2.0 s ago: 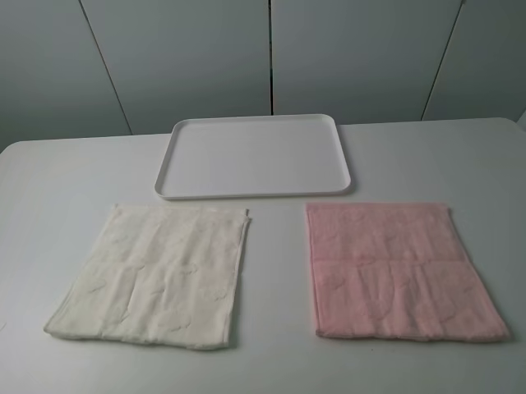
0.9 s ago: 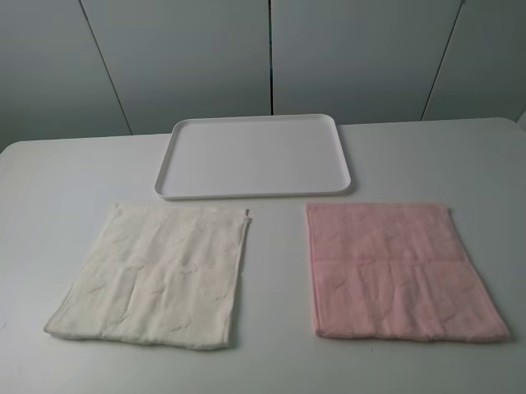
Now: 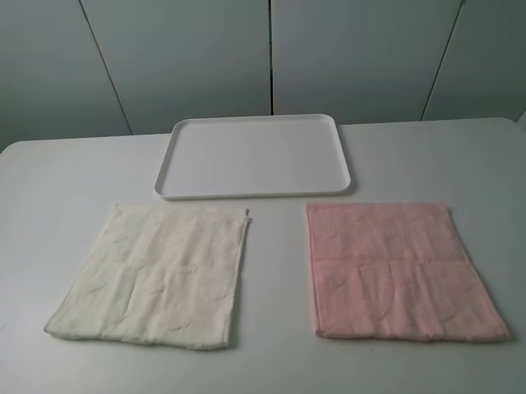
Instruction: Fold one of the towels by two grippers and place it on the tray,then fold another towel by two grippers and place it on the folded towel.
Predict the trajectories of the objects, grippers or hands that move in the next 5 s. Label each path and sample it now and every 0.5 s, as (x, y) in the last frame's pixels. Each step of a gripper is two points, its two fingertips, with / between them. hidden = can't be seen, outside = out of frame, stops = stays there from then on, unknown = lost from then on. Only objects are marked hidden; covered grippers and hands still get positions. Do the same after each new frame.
left gripper: outside outside outside (38, 184)/(33, 195) (55, 230)/(49, 236) (59, 263)/(53, 270) (57, 289)/(51, 299) (56, 306)/(49, 320) (55, 312)/(47, 329) (54, 316)/(46, 335) (54, 316)/(46, 335)
right gripper: outside outside outside (404, 122)/(409, 137) (317, 227)/(327, 237) (273, 281)/(286, 291) (251, 310)/(263, 323) (237, 330)/(248, 344) (233, 336)/(243, 352) (225, 340)/(234, 359) (212, 339)/(216, 364)

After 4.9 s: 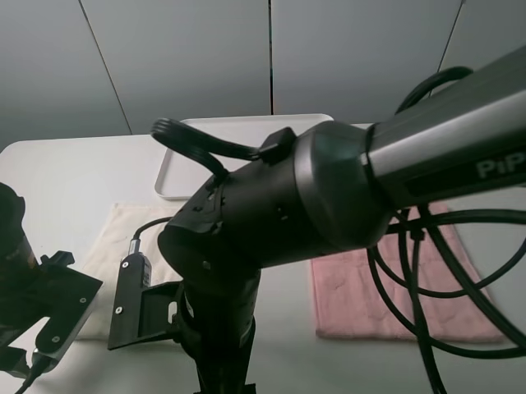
cream towel: (156, 277) (156, 277) (156, 277) (159, 280) (161, 282) (162, 282) (166, 275) (173, 265) (181, 252) (190, 237) (193, 232)
left gripper: (54, 316)/(46, 335) (54, 316)/(46, 335) (54, 316)/(46, 335) (54, 316)/(46, 335) (55, 317)/(48, 334) (58, 321)/(53, 331) (65, 312)/(62, 318) (75, 294)/(73, 300) (87, 268)/(86, 274) (104, 229)/(104, 235) (112, 216)/(111, 222)
right gripper: (212, 340)/(216, 364) (210, 337)/(215, 364) (212, 337)/(215, 362) (212, 342)/(215, 355) (212, 345)/(215, 351) (212, 345)/(215, 351) (217, 327)/(220, 333) (225, 300)/(228, 305) (233, 271)/(236, 276) (242, 239)/(245, 244) (245, 225)/(248, 229)

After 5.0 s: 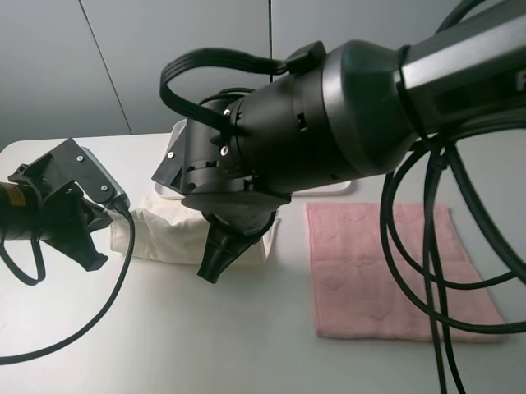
cream towel: (193, 232) (197, 227) (199, 222) (200, 225) (201, 228) (202, 230) (202, 230) (202, 230) (202, 230) (199, 230) (195, 231)
left gripper: (111, 217)/(110, 222) (125, 210)/(123, 216) (133, 203)/(127, 209) (132, 213)/(112, 216) (130, 223)/(98, 223) (129, 232)/(88, 230) (131, 237)/(91, 235) (136, 232)/(95, 232) (139, 228)/(98, 229) (136, 231)/(95, 233) (130, 234)/(89, 234)
right gripper: (244, 226)/(247, 231) (252, 211)/(255, 216) (256, 205)/(265, 206) (256, 215)/(280, 205) (256, 226)/(295, 203) (256, 233)/(305, 202) (254, 234)/(303, 202) (251, 234)/(301, 202) (251, 234)/(300, 203) (251, 233)/(302, 204) (246, 231)/(300, 206)

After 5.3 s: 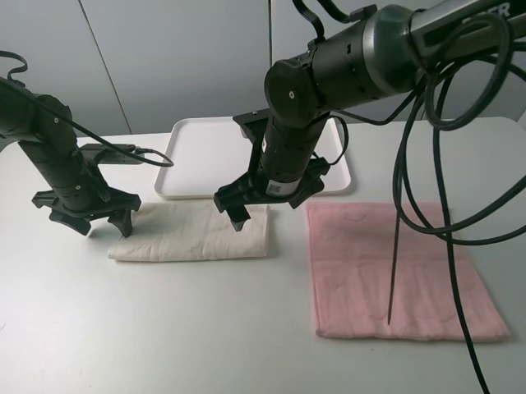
cream towel: (193, 231) (193, 232) (192, 232) (192, 232) (189, 231) (180, 233) (172, 235) (158, 239) (151, 240) (147, 242) (143, 241)
right gripper: (239, 230)/(293, 208) (235, 237)/(287, 214) (233, 243)/(281, 220) (236, 244)/(271, 228) (242, 236)/(248, 232) (224, 232)/(231, 227) (206, 227)/(213, 223) (177, 229)/(184, 224) (153, 225)/(160, 222) (138, 226)/(145, 223) (134, 227)/(141, 224)

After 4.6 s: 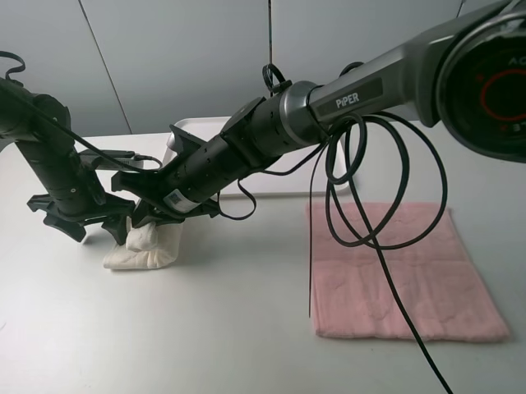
cream towel: (145, 242) (141, 240) (137, 239) (135, 238) (133, 237) (128, 237) (118, 239) (119, 239) (119, 239) (117, 239) (114, 233)
left gripper: (122, 244)/(81, 240) (120, 234)/(80, 231) (119, 225)/(79, 221) (112, 204)/(71, 200) (103, 181)/(60, 176) (102, 177)/(59, 173) (103, 175)/(58, 172) (100, 173)/(56, 169) stops
right gripper: (134, 227)/(141, 224) (134, 227)/(141, 224) (134, 227)/(141, 224) (134, 227)/(141, 224) (130, 225)/(139, 223) (109, 221)/(127, 224) (81, 219)/(119, 227) (105, 219)/(149, 228) (117, 225)/(164, 234) (122, 235)/(156, 241) (133, 230)/(145, 229)

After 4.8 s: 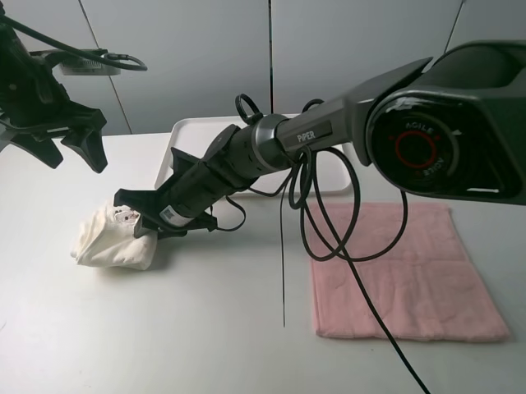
cream towel: (117, 238) (111, 226) (127, 207) (179, 178) (224, 152) (239, 147) (250, 146) stops
left gripper: (100, 172)/(56, 167) (100, 172)/(56, 168) (101, 173)/(56, 169) (102, 173)/(57, 169) (103, 173)/(59, 170) (106, 173)/(62, 171) (108, 172)/(63, 171) (123, 176)/(87, 176) (148, 183)/(127, 184) (175, 191)/(168, 193) (234, 224)/(226, 228)
right gripper: (136, 236)/(149, 236) (128, 222)/(141, 219) (143, 201)/(156, 198) (193, 173)/(205, 171) (237, 148)/(249, 148) (252, 144)/(262, 144) (248, 139)/(277, 147) (269, 142)/(302, 155) (315, 153)/(334, 164) (362, 165)/(369, 174) (466, 221)/(472, 228)

